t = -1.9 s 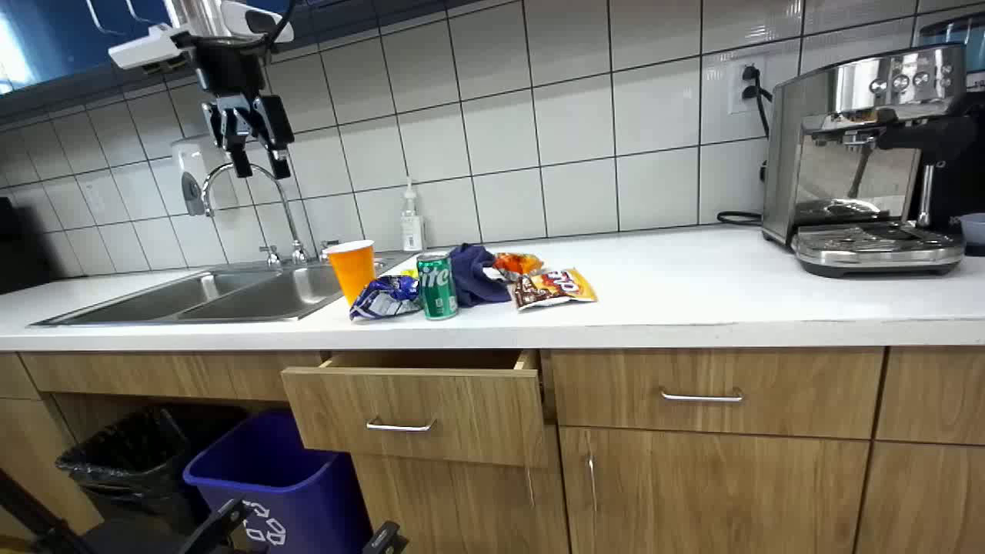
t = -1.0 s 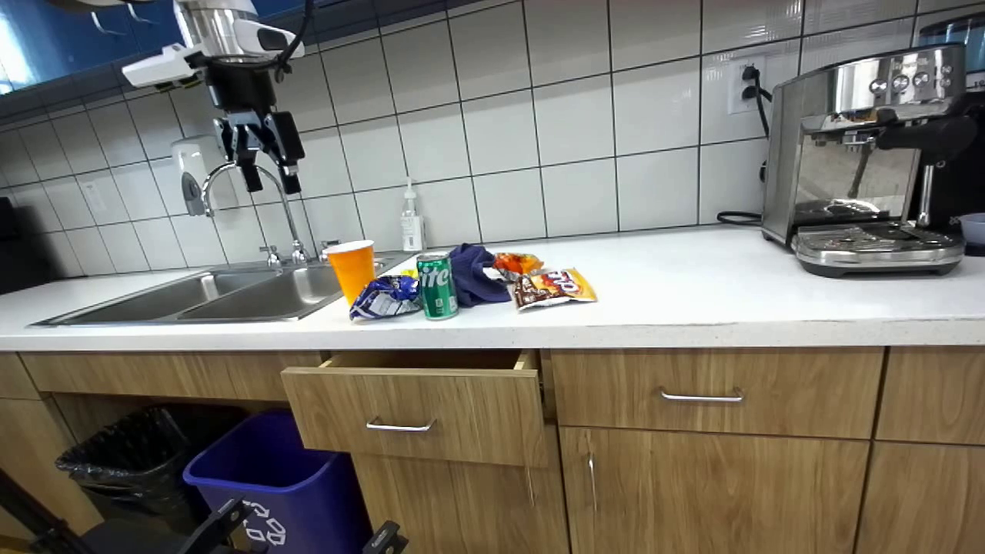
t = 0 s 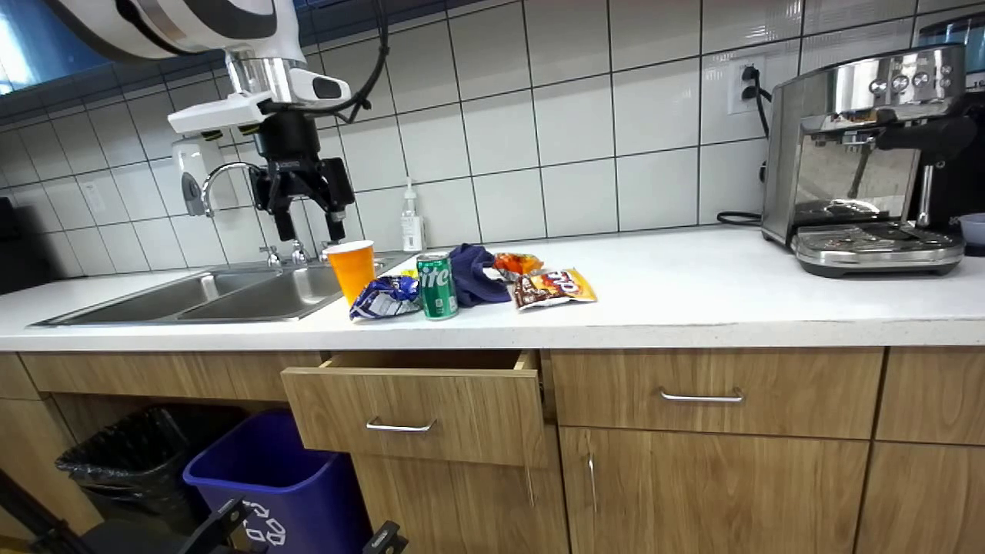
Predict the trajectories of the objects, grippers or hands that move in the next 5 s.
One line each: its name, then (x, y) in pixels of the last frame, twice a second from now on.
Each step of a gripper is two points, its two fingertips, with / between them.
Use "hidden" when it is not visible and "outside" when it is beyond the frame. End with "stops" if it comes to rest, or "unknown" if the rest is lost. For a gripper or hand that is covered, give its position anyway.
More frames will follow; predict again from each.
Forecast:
gripper: (340, 238)/(291, 240) (375, 262)/(325, 268) (400, 290)/(352, 295) (409, 317)/(361, 322) (409, 319)/(361, 324) (409, 323)/(361, 328) (420, 335)/(372, 341) (433, 355)/(384, 361) (432, 356)/(384, 363) (442, 362)/(393, 371) (445, 365)/(397, 374)

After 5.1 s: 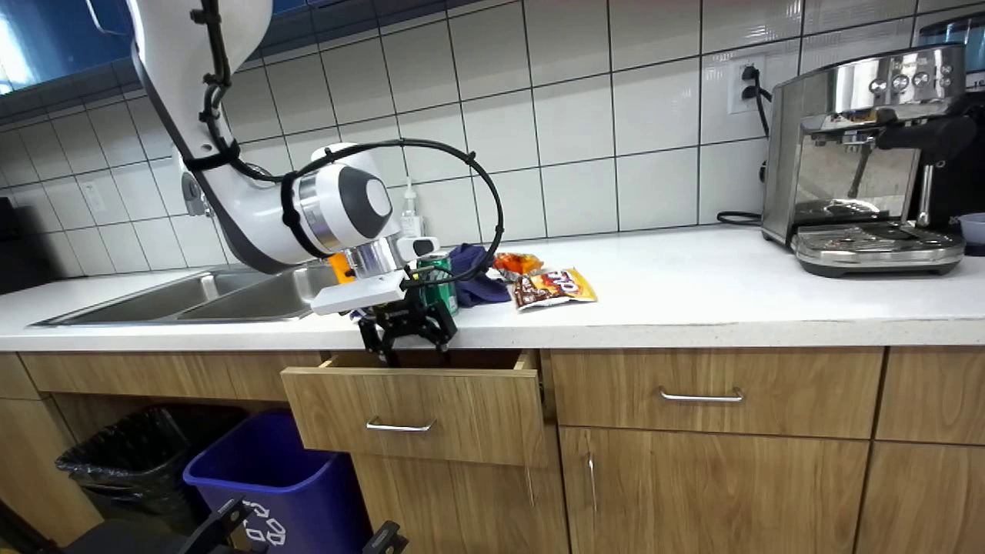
wooden drawer with metal handle: (417, 406) (417, 406) (416, 409) (411, 414) (406, 420) (400, 426) (396, 430) stops
gripper: (445, 365)/(397, 374) (444, 367)/(397, 374) (441, 373)/(394, 378) (435, 381)/(388, 384) (428, 390)/(379, 393) (419, 401)/(368, 404) (410, 411)/(358, 415) (403, 408)/(350, 413) (397, 390)/(345, 395) (412, 347)/(363, 351) (442, 310)/(397, 313)

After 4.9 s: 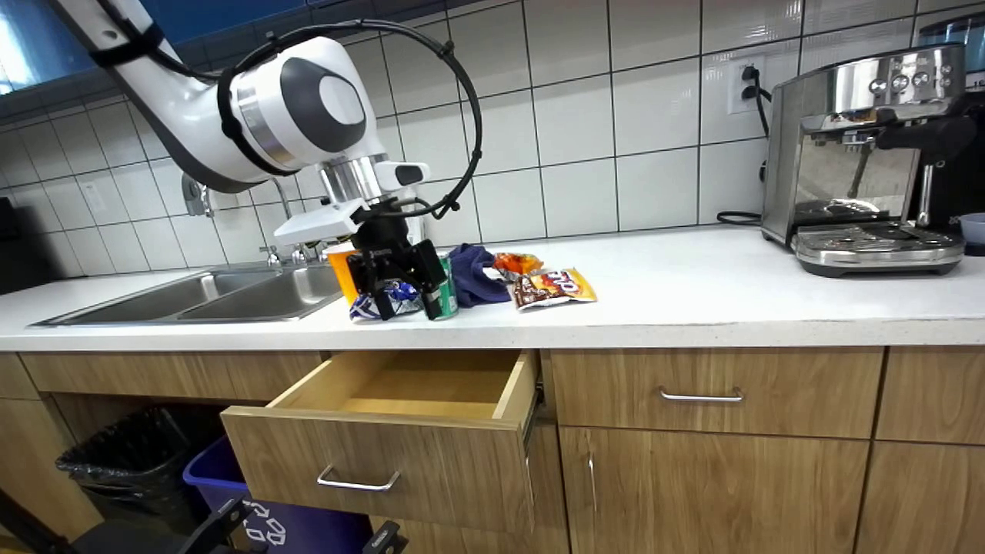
gripper: (435, 317)/(389, 320) (464, 297)/(421, 297) (491, 279)/(450, 277) (515, 264)/(476, 261) (540, 257)/(503, 255) (556, 254)/(520, 250) (566, 263)/(533, 258) (565, 272)/(533, 268) (563, 278)/(530, 274) (561, 282)/(539, 279) (554, 284)/(551, 284)

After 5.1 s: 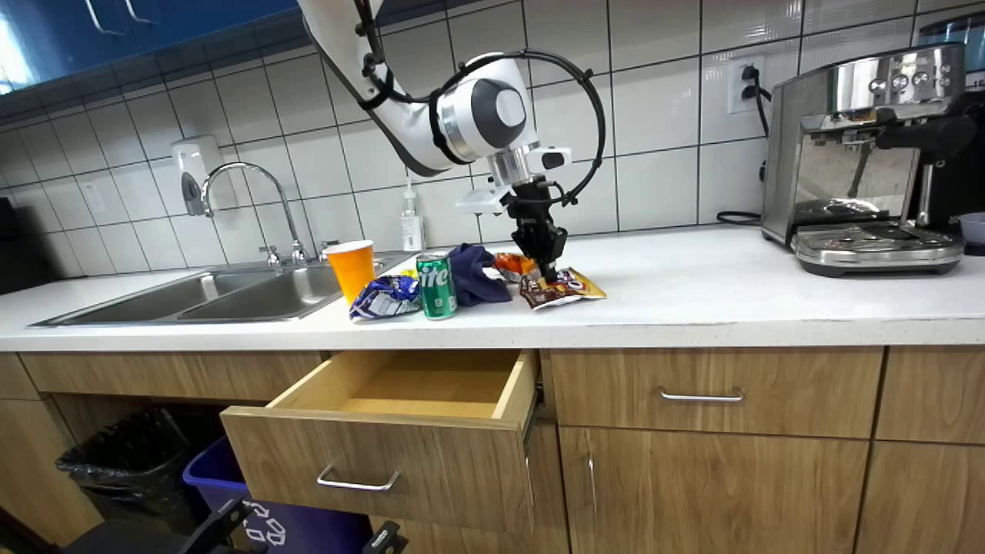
brown and yellow candy bag: (559, 288) (557, 286) (557, 285) (546, 282) (531, 282) (516, 291) (494, 302) (468, 312) (447, 325) (441, 337) (442, 350)
gripper: (553, 283)/(551, 283) (549, 279)/(549, 279) (551, 276)/(551, 276) (541, 271)/(540, 271) (527, 271)/(527, 271) (511, 280)/(510, 280) (488, 292)/(488, 293) (462, 298)/(462, 298) (439, 309)/(439, 309) (434, 319)/(434, 320) (433, 333)/(432, 333)

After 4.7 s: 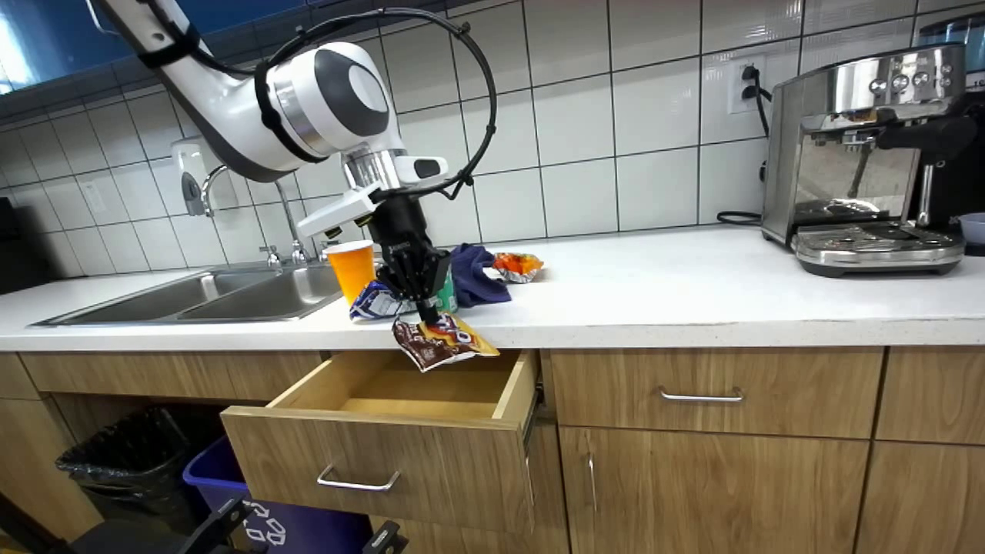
brown and yellow candy bag: (440, 340) (443, 355) (445, 369) (449, 378) (453, 380) (457, 380) (462, 405) stops
gripper: (433, 324)/(433, 324) (434, 337)/(433, 337) (436, 352)/(436, 352) (440, 361)/(440, 361) (443, 363)/(443, 363) (449, 363)/(448, 363) (456, 364)/(441, 368) (464, 354)/(423, 364) (447, 336)/(398, 344) (431, 309)/(381, 317) (412, 292)/(360, 302)

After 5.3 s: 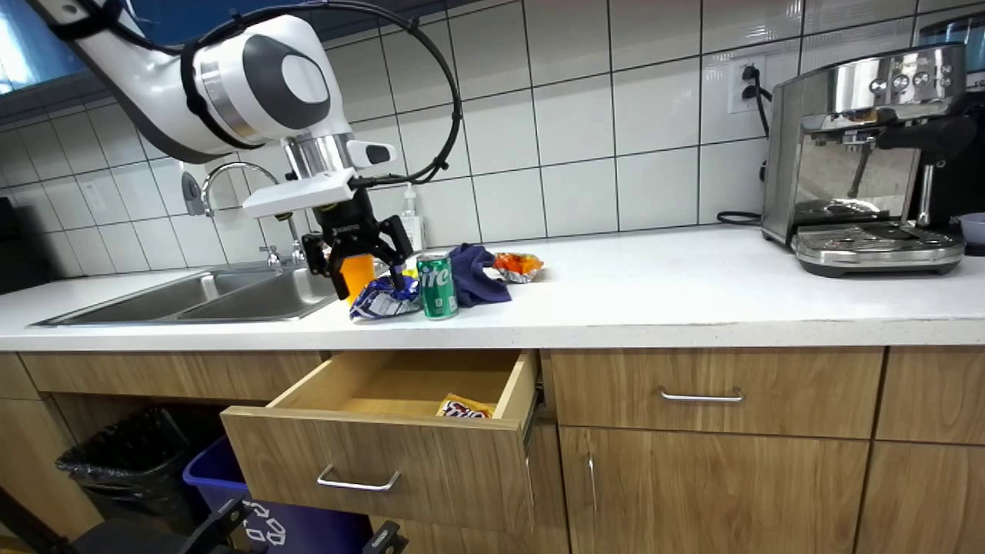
gripper: (401, 289)/(348, 299) (395, 286)/(342, 296) (395, 286)/(342, 296) (400, 268)/(348, 279) (391, 251)/(342, 259) (385, 255)/(337, 261) (390, 263)/(343, 268) (396, 273)/(350, 277) (398, 276)/(352, 280) (394, 283)/(367, 285) (383, 286)/(382, 286)

